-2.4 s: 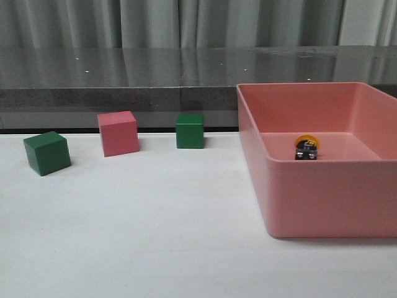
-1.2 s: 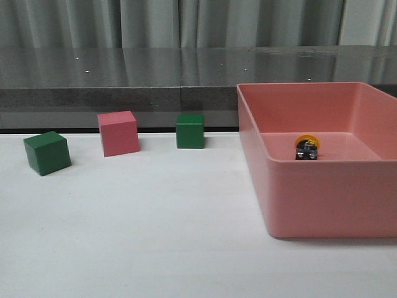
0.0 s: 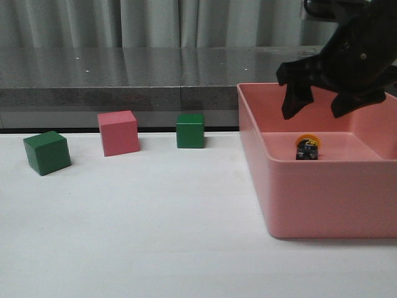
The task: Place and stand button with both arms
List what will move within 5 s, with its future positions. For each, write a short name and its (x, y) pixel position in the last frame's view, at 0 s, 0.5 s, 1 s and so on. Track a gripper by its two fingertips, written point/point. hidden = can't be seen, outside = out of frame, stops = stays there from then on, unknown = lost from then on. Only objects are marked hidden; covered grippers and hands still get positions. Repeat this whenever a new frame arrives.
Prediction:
yellow-capped push button: (307, 150) (307, 150) (302, 89) (166, 78) (116, 173) (118, 185) (119, 193) stops
robot's right gripper: (290, 112)/(328, 111) (297, 155)/(328, 154) (297, 90)/(317, 90) (170, 83)/(183, 74) (126, 176)/(133, 162) (127, 199)/(135, 181) (114, 133)/(128, 114) (248, 4)/(248, 4) outside outside outside

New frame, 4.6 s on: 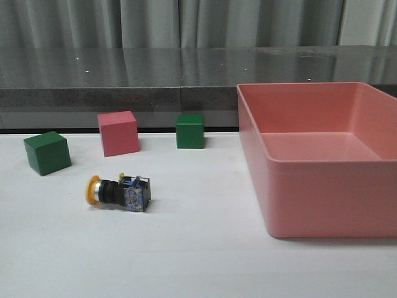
yellow-capped push button: (119, 193) (119, 193) (119, 193) (119, 193) (119, 193) (119, 193) (119, 193) (119, 193) (119, 193) (115, 177) (90, 108)
robot's left gripper: outside outside outside outside (19, 108)/(39, 125) (91, 91)/(101, 112) (103, 154)/(103, 175) (109, 192)/(106, 216) (120, 196)/(118, 220) (119, 198)/(118, 211) (68, 103)/(67, 109)

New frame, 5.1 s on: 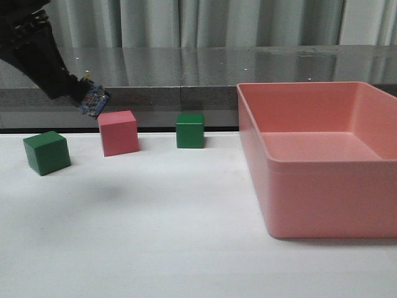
yellow-capped push button: (84, 92) (93, 125) (97, 144) (100, 163) (103, 178) stops
robot's left gripper: (60, 94)/(58, 102) (81, 107)/(71, 120) (95, 145)/(83, 159) (99, 152)/(85, 168) (92, 144)/(69, 168) (1, 76)/outside outside outside outside outside outside

